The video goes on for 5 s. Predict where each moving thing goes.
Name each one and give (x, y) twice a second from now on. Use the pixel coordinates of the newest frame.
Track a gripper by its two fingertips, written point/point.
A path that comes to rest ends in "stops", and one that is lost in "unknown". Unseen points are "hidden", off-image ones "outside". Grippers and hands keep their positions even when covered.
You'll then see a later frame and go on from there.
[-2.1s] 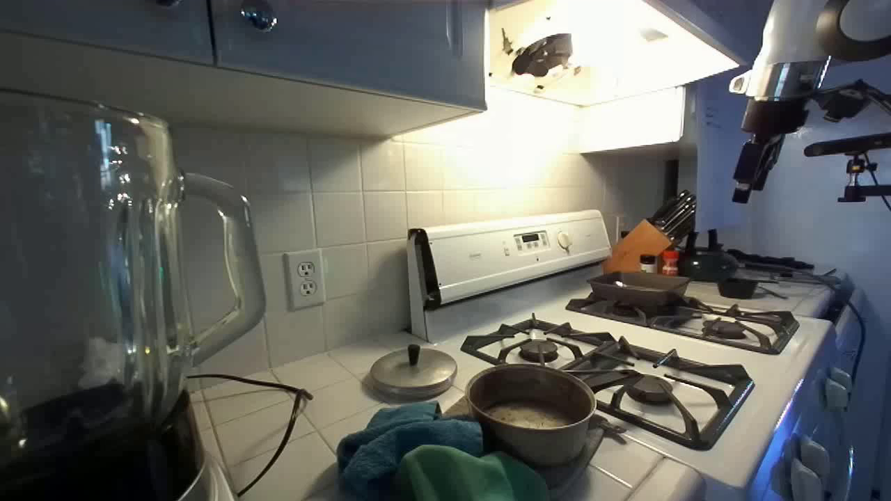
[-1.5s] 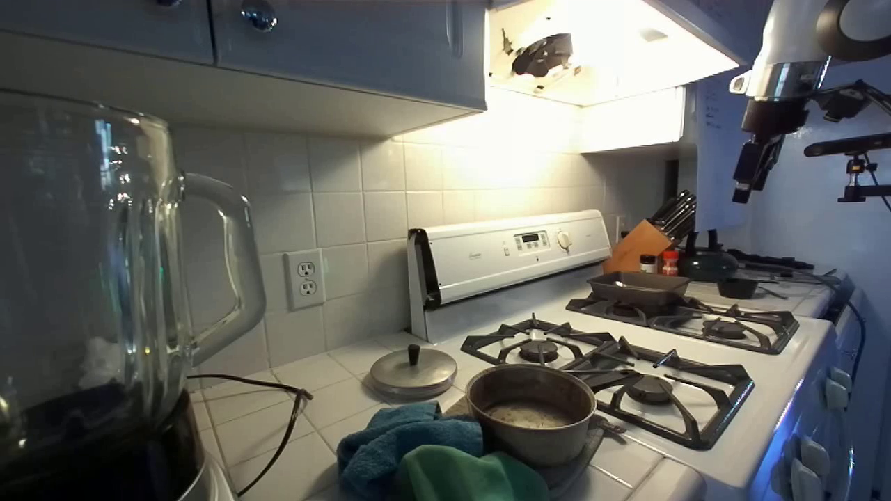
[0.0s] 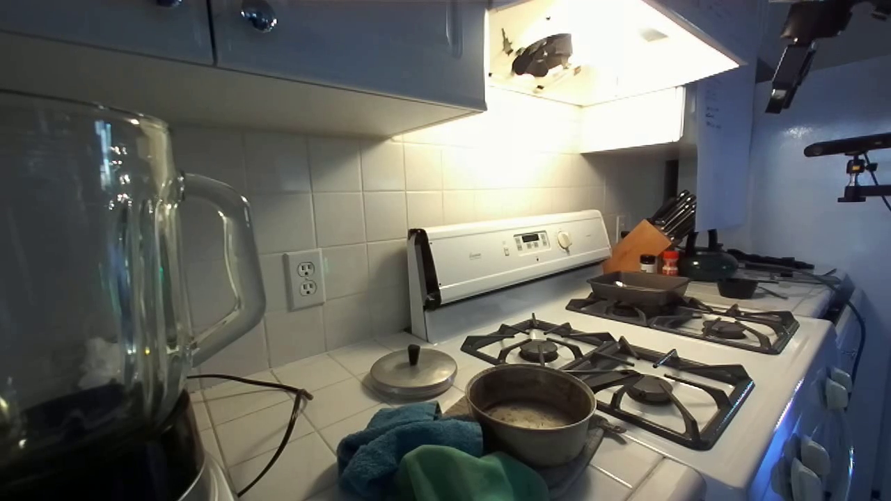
black two-finger robot gripper: (771, 113)/(785, 107) (780, 64)/(796, 67) (758, 41)/(777, 45) (743, 21)/(763, 25) outside outside outside outside outside outside outside

